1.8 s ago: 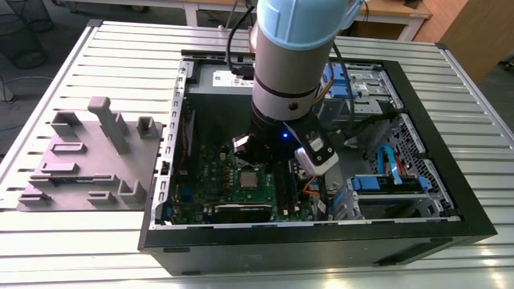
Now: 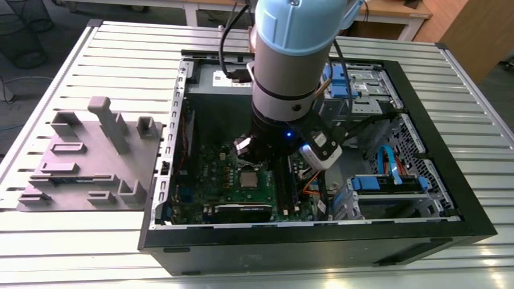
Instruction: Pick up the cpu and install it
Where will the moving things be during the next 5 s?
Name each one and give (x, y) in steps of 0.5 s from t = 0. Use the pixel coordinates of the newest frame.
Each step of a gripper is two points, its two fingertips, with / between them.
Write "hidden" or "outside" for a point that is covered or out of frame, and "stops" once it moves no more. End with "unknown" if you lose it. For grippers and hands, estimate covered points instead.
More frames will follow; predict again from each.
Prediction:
gripper: (273, 169)/(272, 169) (273, 165)/(272, 165) (273, 162)/(272, 162) (272, 160)/(272, 161) (272, 161)/(271, 161) (272, 160)/(271, 160) (271, 156)/(271, 156) (271, 155)/(270, 155) (270, 154)/(270, 154) stops

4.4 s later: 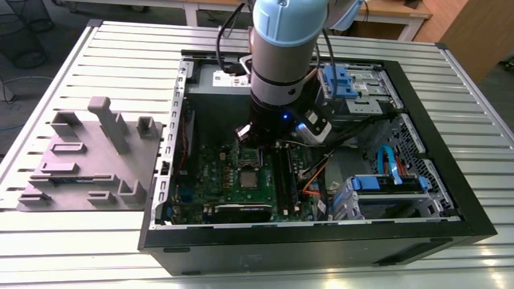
gripper: (269, 153)/(269, 153) (267, 152)/(267, 153) (267, 152)/(267, 152) (268, 150)/(267, 150) (268, 150)/(267, 150) (268, 151)/(268, 152) (269, 153)/(268, 154) (269, 155)/(268, 155) (269, 157)/(269, 158) (270, 160)/(269, 160) (270, 163)/(269, 163)

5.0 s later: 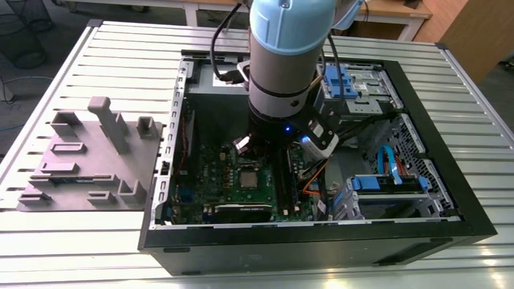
metal CPU socket cover: (249, 159) (249, 161) (249, 162) (249, 164) (249, 166) (249, 177) (249, 181) stops
gripper: (270, 163)/(269, 163) (270, 166)/(270, 166) (271, 169)/(270, 169) (271, 171)/(271, 172) (275, 172)/(274, 172) (276, 172)/(275, 172) (275, 172)/(274, 172) (274, 173)/(274, 173) (273, 175)/(272, 176) stops

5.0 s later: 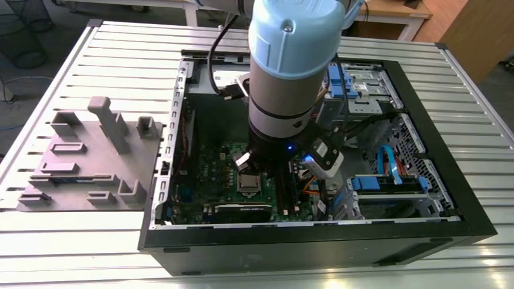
gripper: (272, 176)/(271, 177) (272, 176)/(271, 176) (272, 176)/(271, 176) (272, 176)/(271, 176) (272, 174)/(271, 174) (271, 168)/(271, 168) (271, 162)/(270, 163) (271, 162)/(270, 162) (270, 162)/(269, 162) (269, 163)/(268, 164) (267, 165)/(266, 165)

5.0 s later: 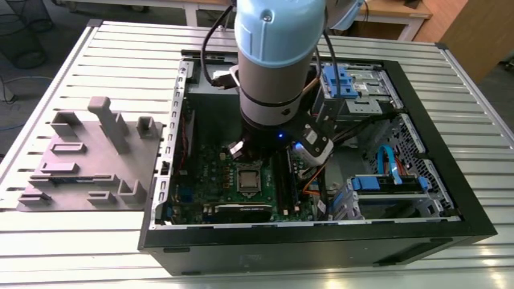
gripper: (267, 165)/(266, 165) (265, 168)/(264, 168) (262, 171)/(262, 171) (262, 171)/(261, 171) (256, 171)/(255, 172) stops

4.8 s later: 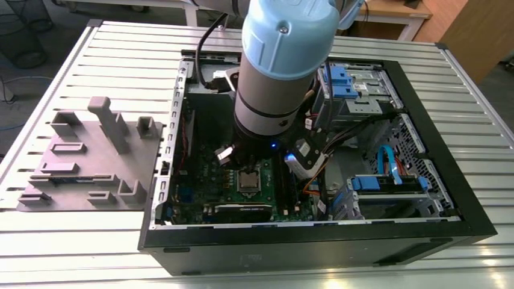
gripper: (252, 172)/(252, 172) (252, 172)/(251, 172) (252, 172)/(251, 172) (251, 172)/(250, 172) (250, 171)/(250, 172) (251, 167)/(250, 168) (251, 163)/(250, 164) (251, 158)/(251, 158) (251, 158)/(251, 158) (251, 157)/(250, 157) (254, 154)/(253, 155)

